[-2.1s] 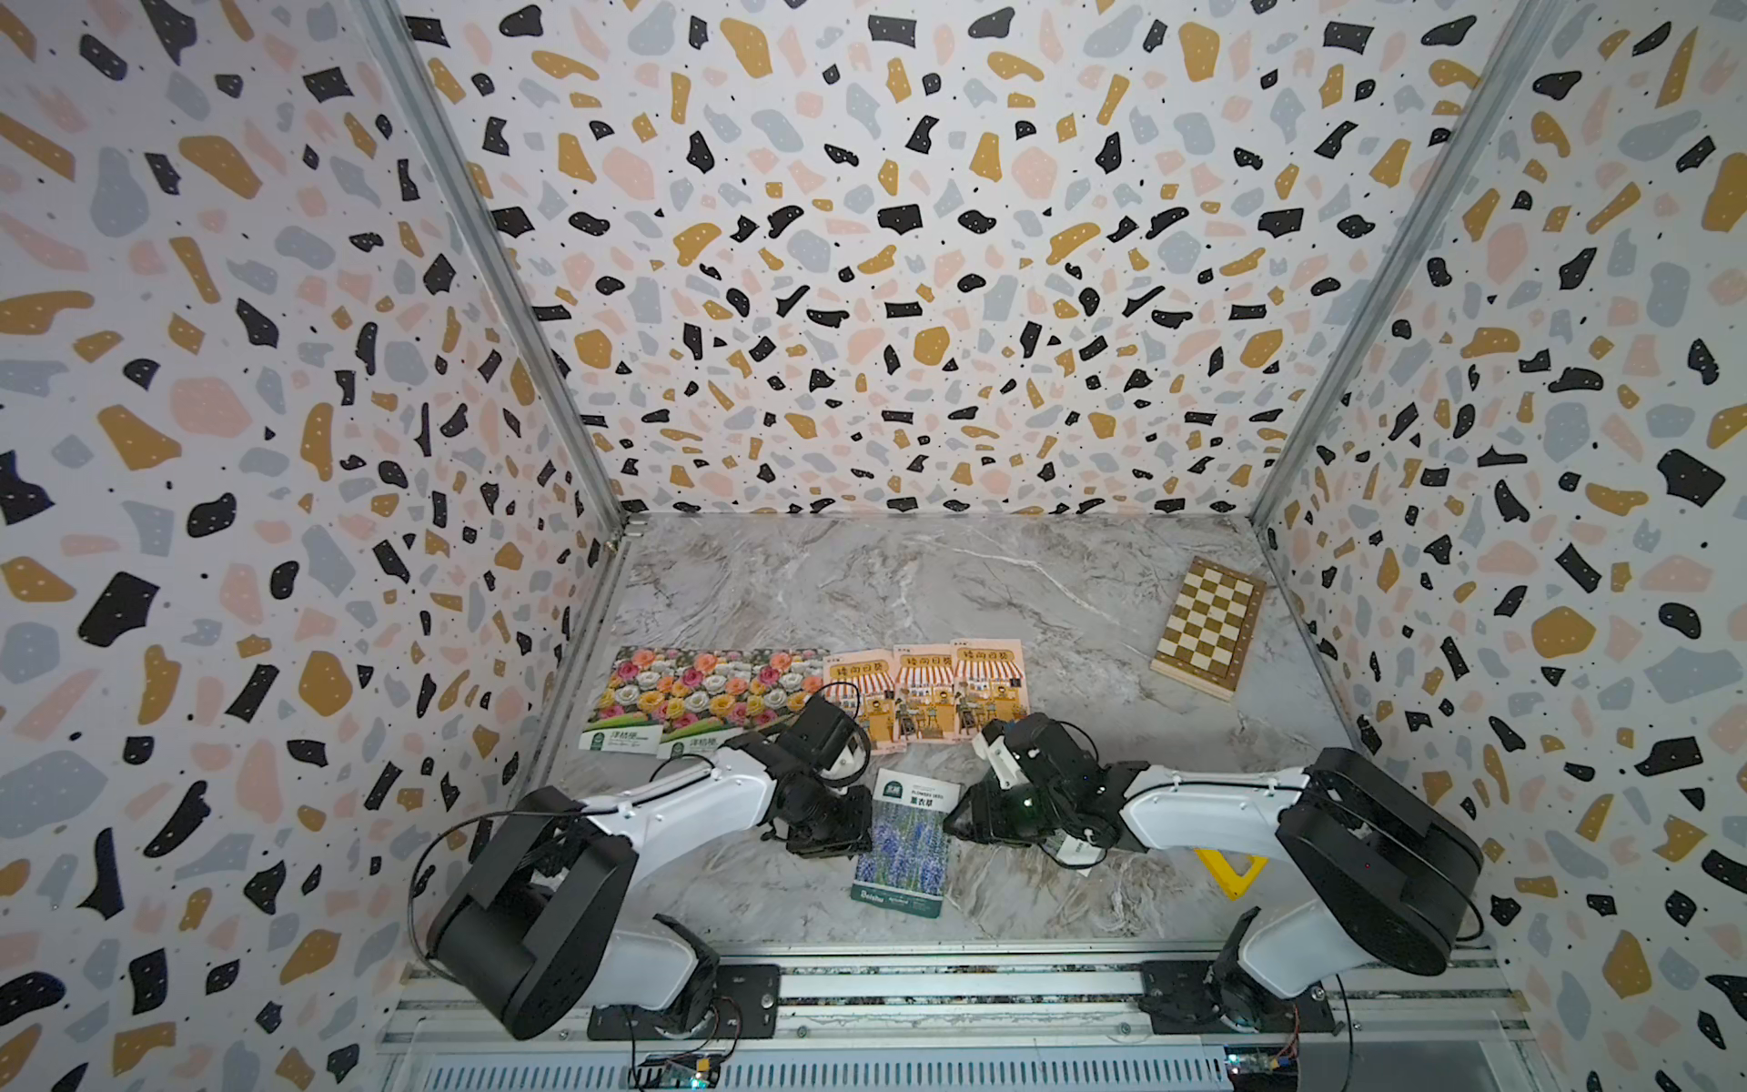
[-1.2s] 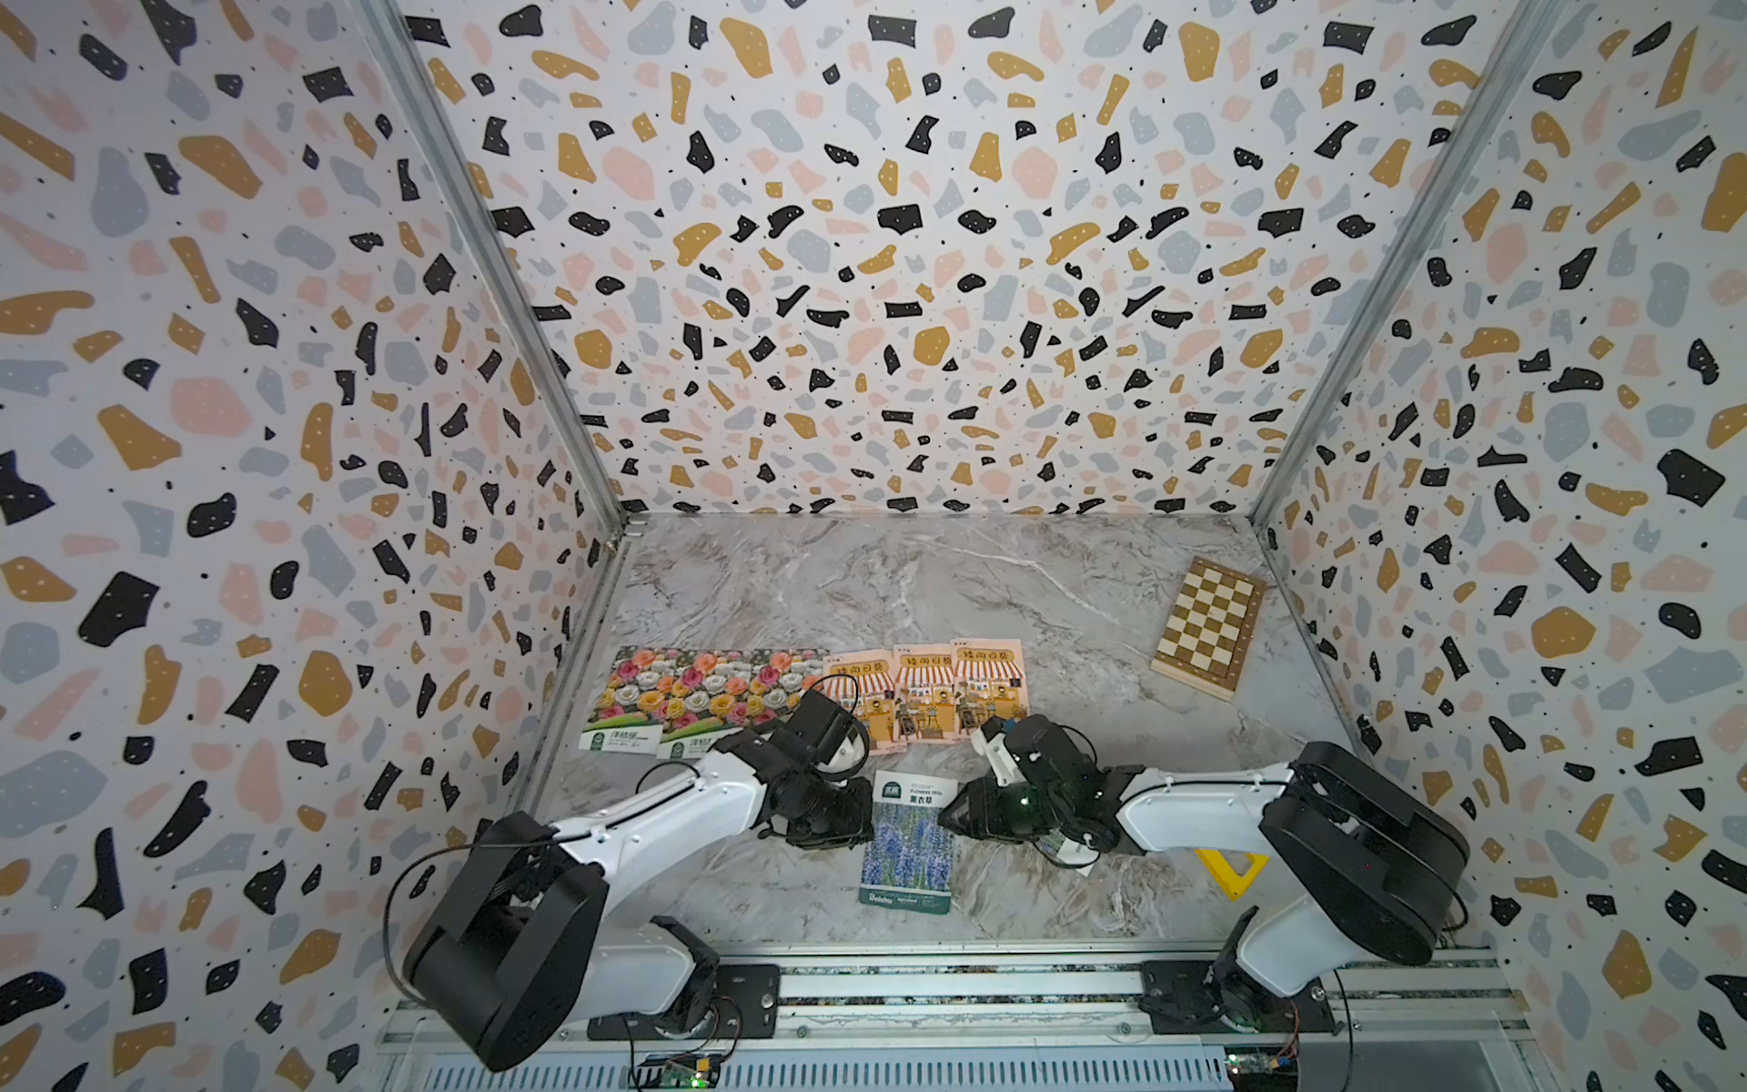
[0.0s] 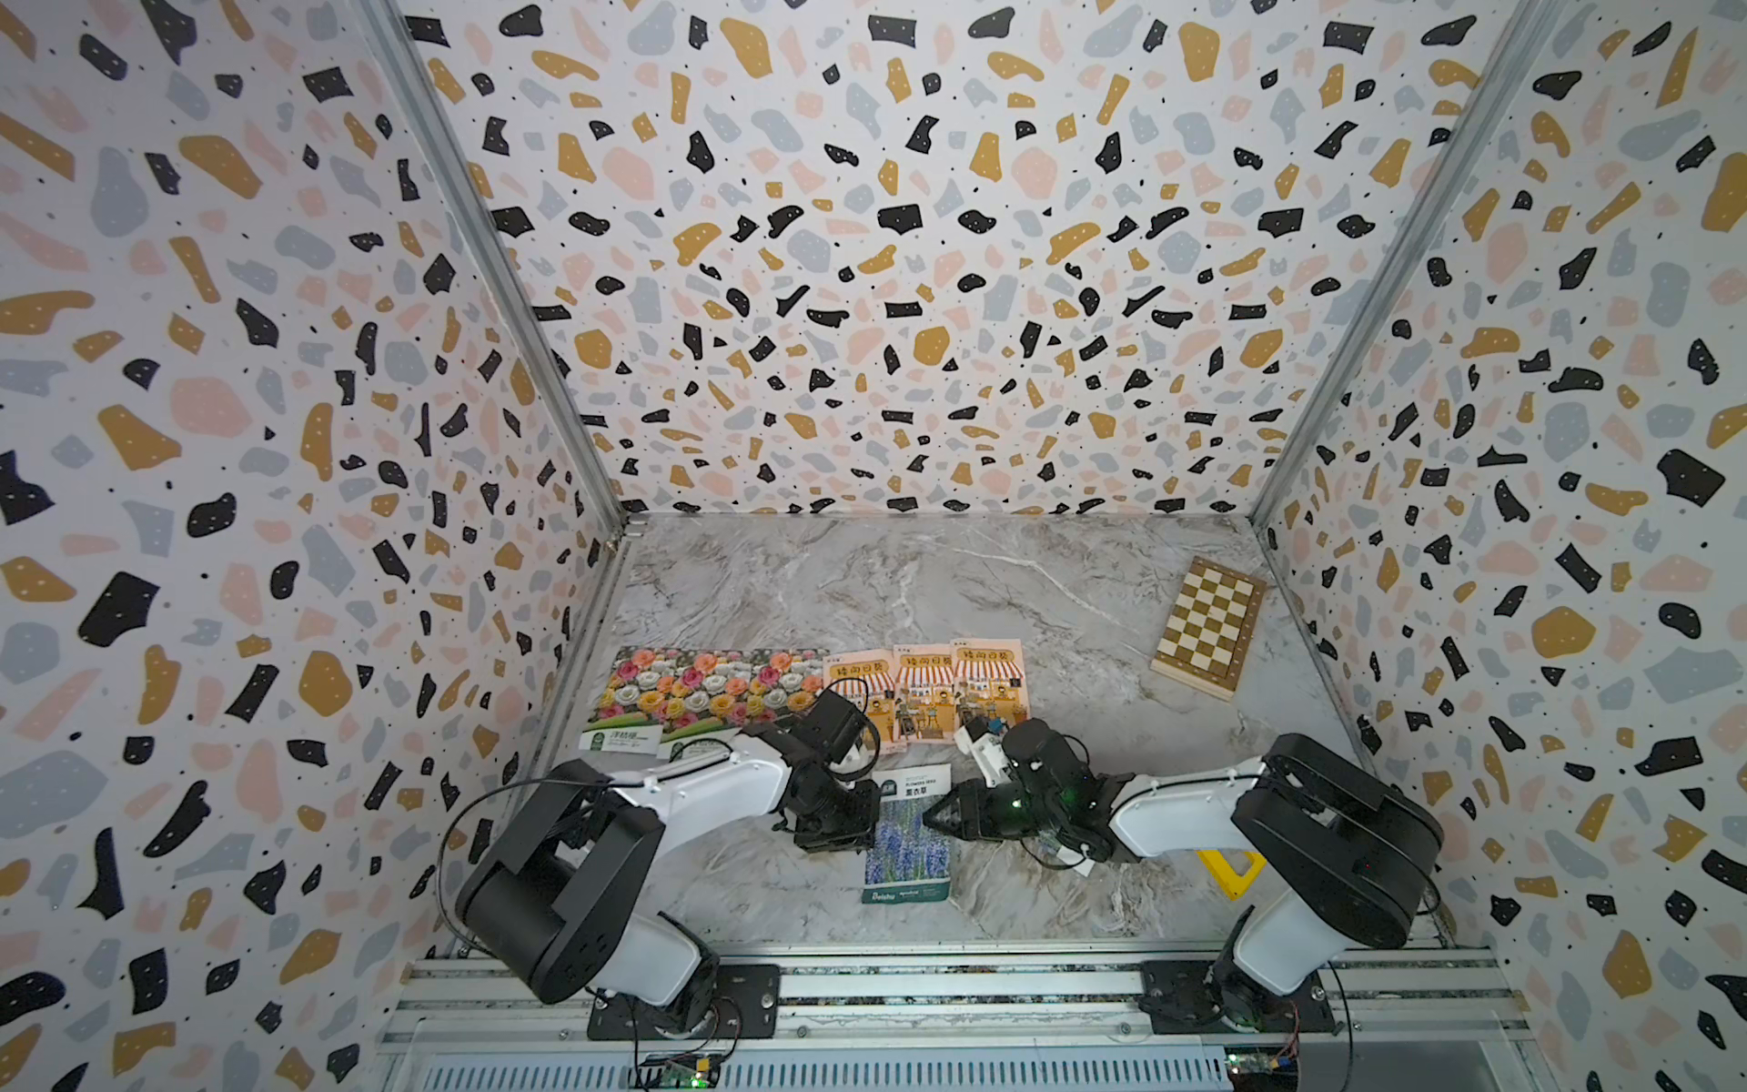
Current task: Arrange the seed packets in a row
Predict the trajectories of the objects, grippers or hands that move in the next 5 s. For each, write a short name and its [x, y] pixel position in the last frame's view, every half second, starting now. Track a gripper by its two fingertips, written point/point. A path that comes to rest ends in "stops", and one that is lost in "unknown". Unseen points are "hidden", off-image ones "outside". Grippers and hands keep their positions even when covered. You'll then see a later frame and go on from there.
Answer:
lavender seed packet: [909, 833] [939, 778] [1050, 620] [1072, 656] [1059, 664] stops
robot's left gripper: [871, 844]/[872, 844] [845, 794]/[883, 788] [807, 707]/[872, 692] [791, 692]/[856, 680] [795, 694]/[858, 682] [799, 696]/[863, 684] [802, 696]/[865, 685] [829, 711]/[890, 700] [909, 774]/[958, 769] [940, 803]/[974, 798] [943, 805]/[976, 801]
robot's right gripper: [926, 819]/[937, 820] [958, 764]/[958, 764] [1071, 607]/[1072, 607] [1090, 647]/[1090, 647] [1078, 655]/[1078, 655] [1075, 661]/[1079, 663] [1075, 657]/[1093, 664] [1084, 682]/[1121, 689] [1062, 777]/[1100, 786] [1070, 784]/[1101, 793] [1072, 796]/[1101, 802]

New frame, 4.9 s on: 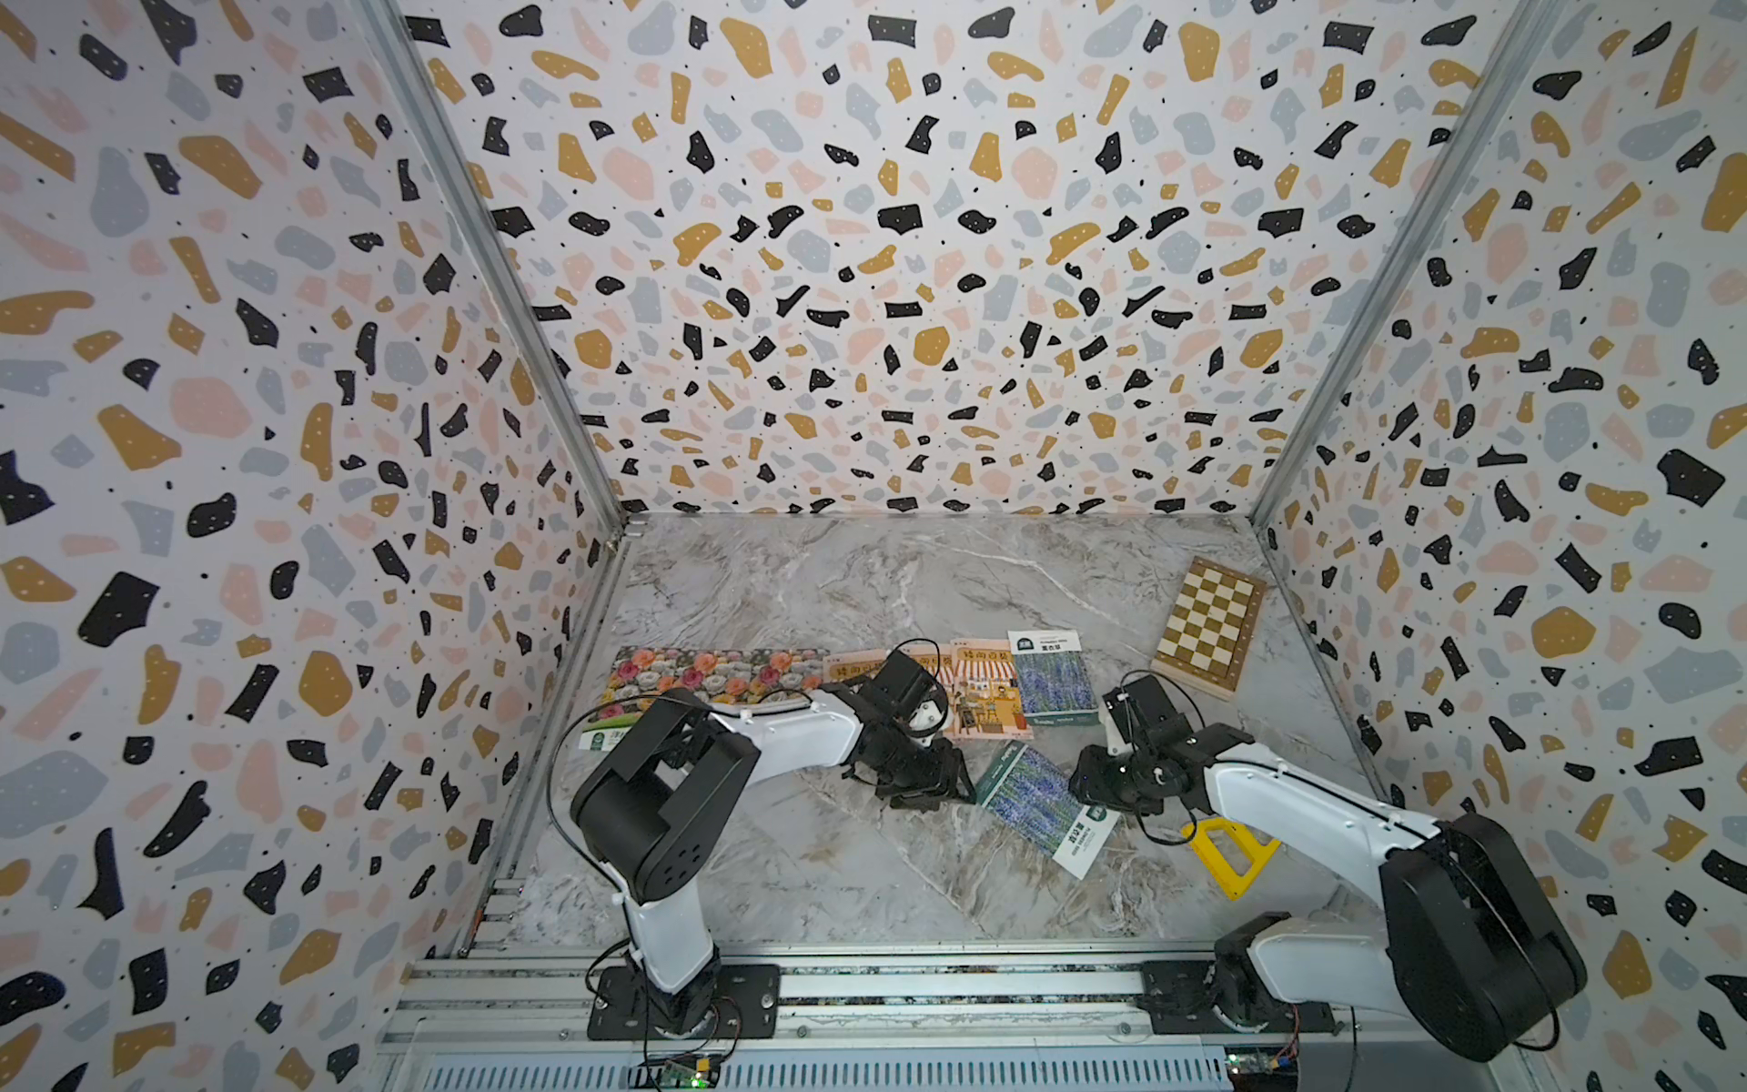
lavender seed packet: [1045, 805] [1046, 806] [1047, 807] [1048, 808] [1010, 749] [972, 682] [933, 585] [917, 535] [930, 537] [951, 571] [959, 644]
robot's left gripper: [943, 806]/[976, 801] [953, 796]/[983, 790] [994, 798]/[1019, 793] [1007, 794]/[1024, 791] [1011, 774]/[1013, 774] [924, 660]/[925, 660] [893, 575]/[894, 575] [887, 551]/[888, 550] [893, 554]/[893, 554] [866, 641]/[905, 608] [892, 657]/[940, 641]
robot's right gripper: [1071, 788]/[1099, 794] [1064, 790]/[1092, 796] [1055, 782]/[1080, 787] [1052, 779]/[1076, 784] [1060, 777]/[1088, 783] [1050, 664]/[1080, 682] [987, 616]/[994, 643] [964, 556]/[959, 590] [956, 547]/[955, 554] [982, 579]/[982, 579] [989, 647]/[989, 647]

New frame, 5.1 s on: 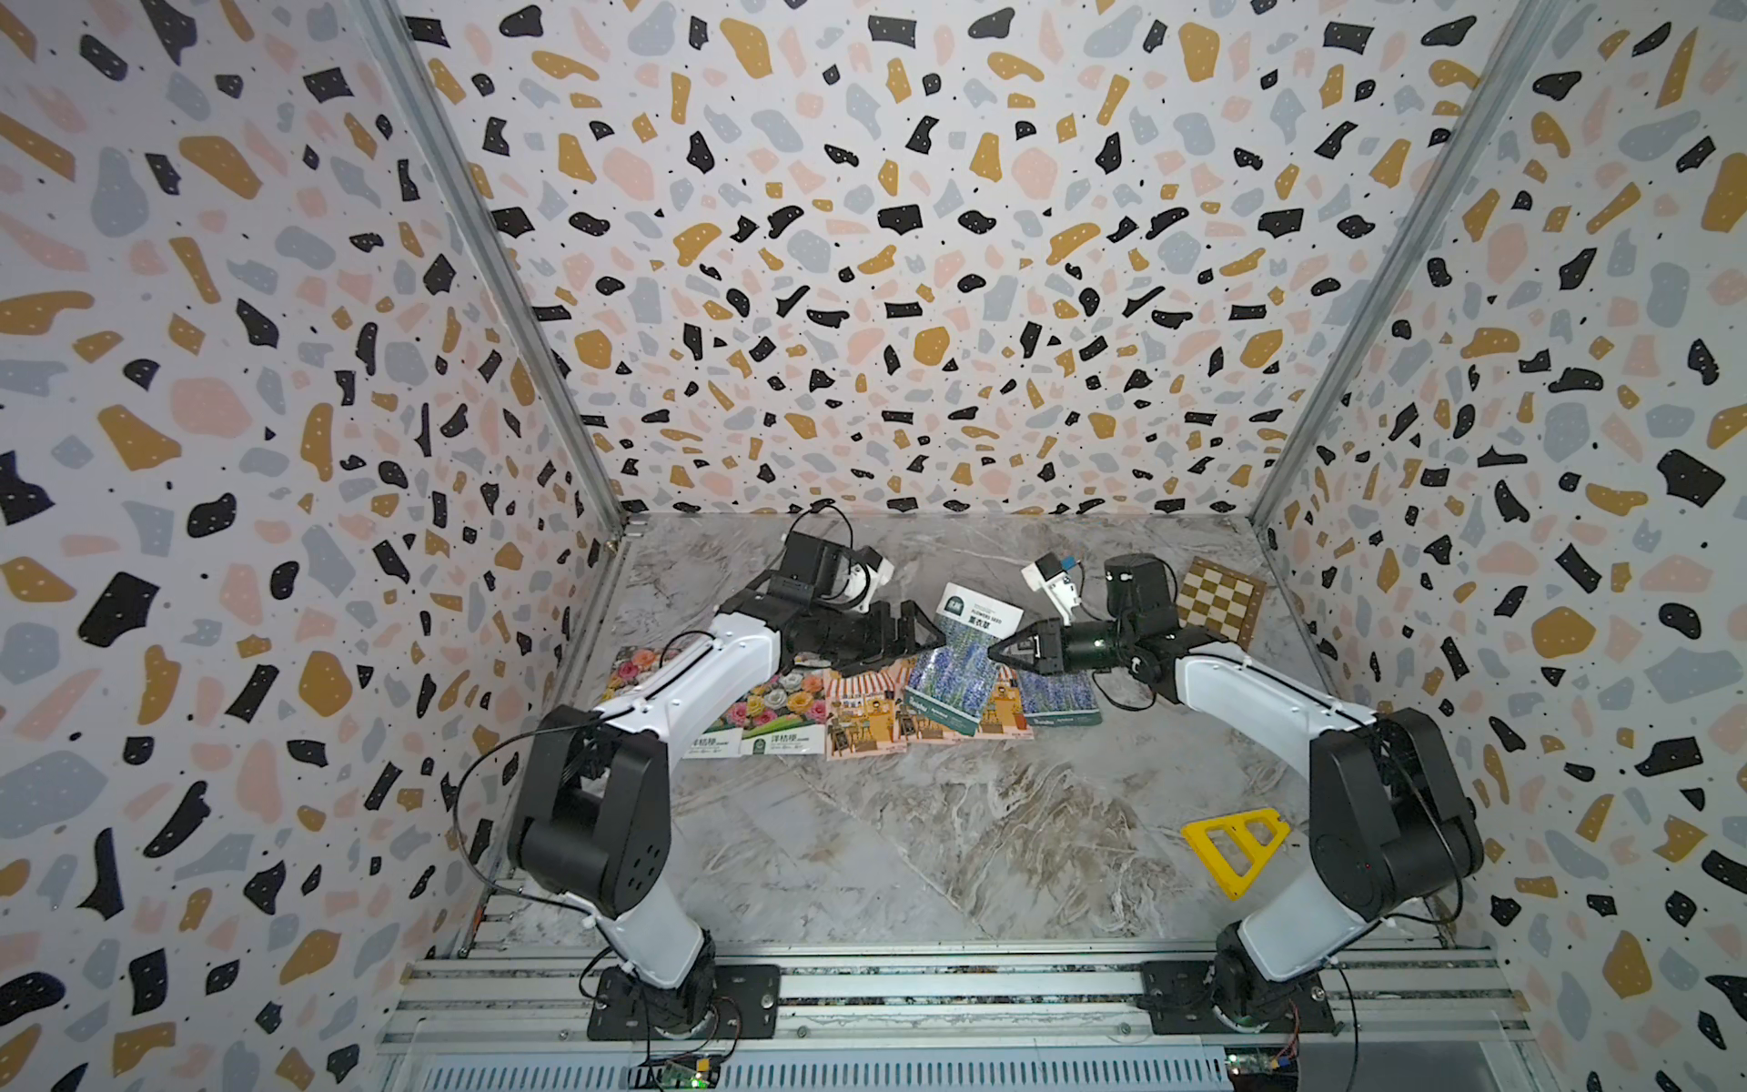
lavender seed packet: [961, 658] [958, 661] [964, 661] [959, 645] [949, 616] [940, 591] [958, 597] [1040, 610] [1106, 642] [1110, 657] [1117, 666]
robot's left gripper: [899, 657]/[946, 641] [934, 660]/[960, 646] [947, 648]/[953, 644] [945, 637]/[946, 636] [929, 595]/[929, 594] [916, 582]/[917, 581] [912, 598]/[915, 593] [836, 682]/[879, 651] [813, 693]/[864, 670] stops
robot's right gripper: [990, 652]/[990, 652] [989, 654]/[989, 654] [995, 658]/[995, 658] [997, 650]/[1011, 658] [981, 643]/[994, 660] [977, 625]/[979, 639] [985, 630]/[985, 630] [1084, 638]/[1084, 639] [1142, 667]/[1142, 667] [1146, 684]/[1147, 684] [1157, 681]/[1180, 701]

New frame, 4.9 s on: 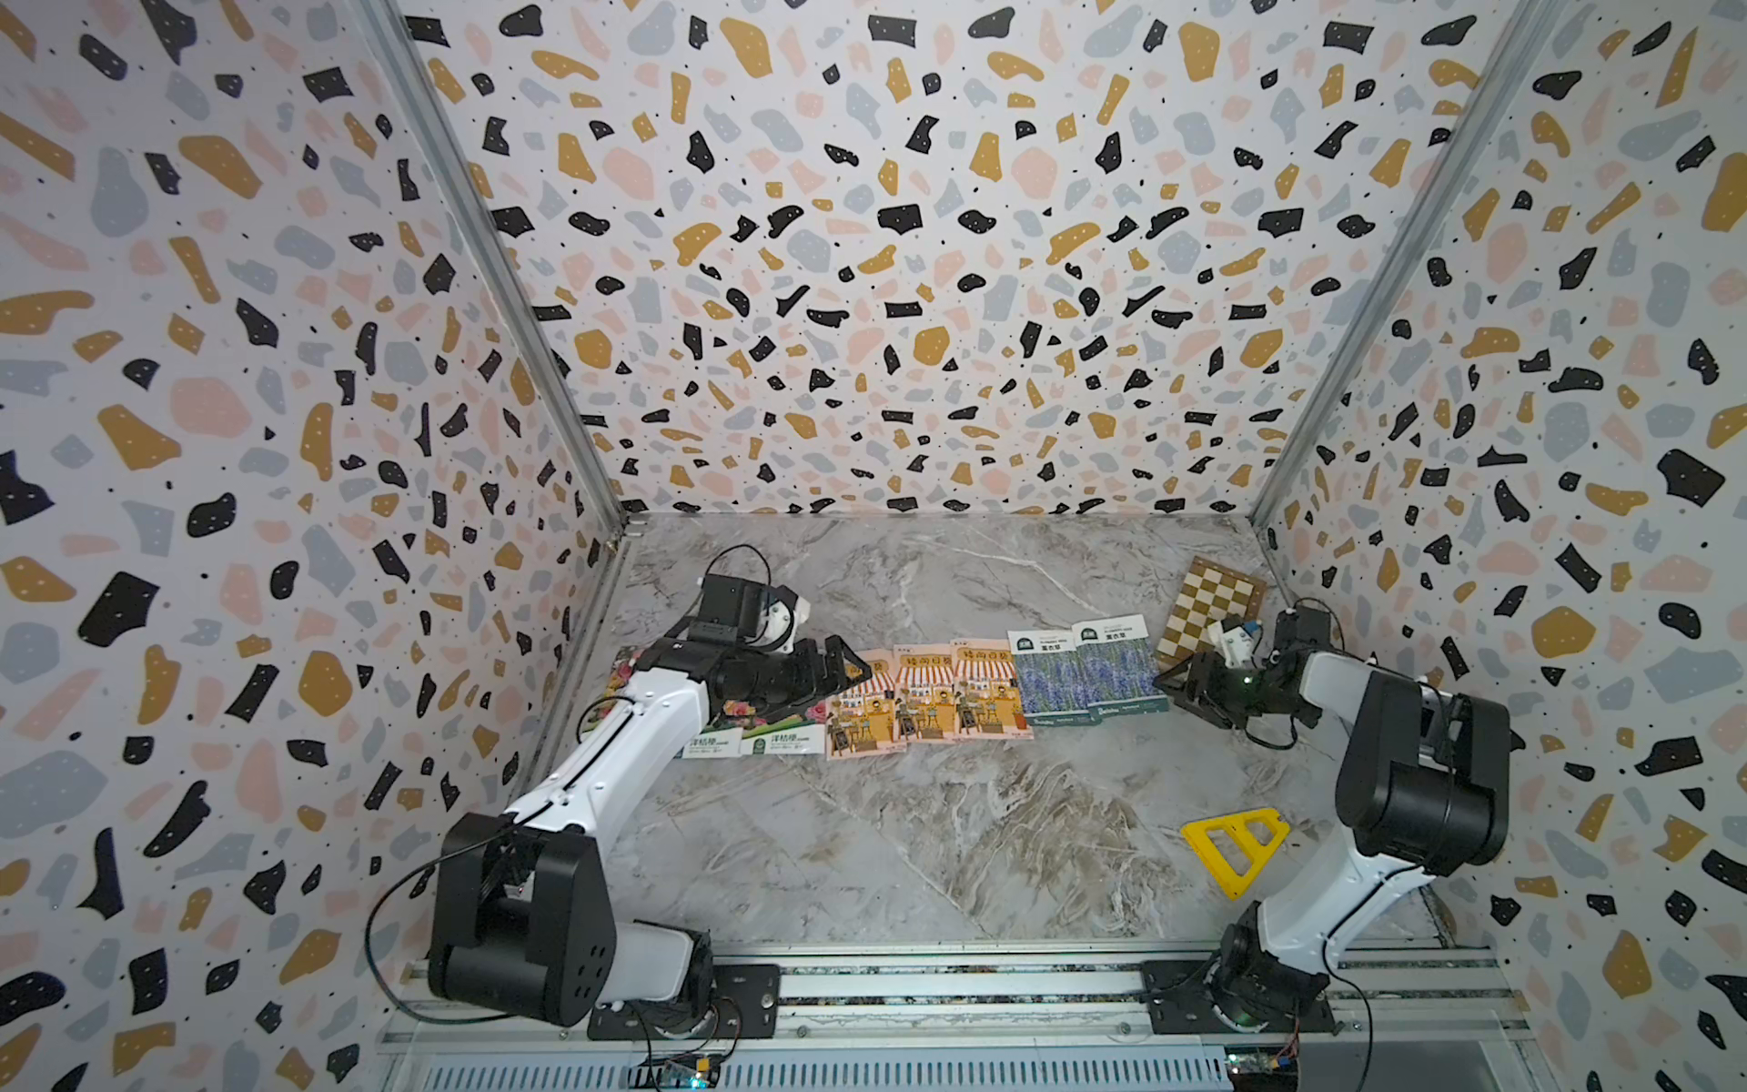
robot's left gripper: [819, 696]/[869, 673] [791, 686]/[847, 663] [782, 684]/[839, 662] [781, 687]/[839, 664] [780, 688]/[838, 666] [779, 689]/[836, 667] [777, 689]/[835, 667] [775, 689]/[833, 667] [703, 638]/[770, 611] [637, 675]/[709, 651] [685, 684]/[752, 678]
robot's right gripper: [1154, 682]/[1173, 699] [1178, 646]/[1216, 666] [1096, 646]/[1130, 654] [1112, 655]/[1145, 663] [1047, 659]/[1092, 656] [1056, 663]/[1088, 662] [1078, 666]/[1110, 667] [1084, 653]/[1128, 658] [1179, 597]/[1246, 616] [1184, 668]/[1252, 687] [1154, 672]/[1223, 678]

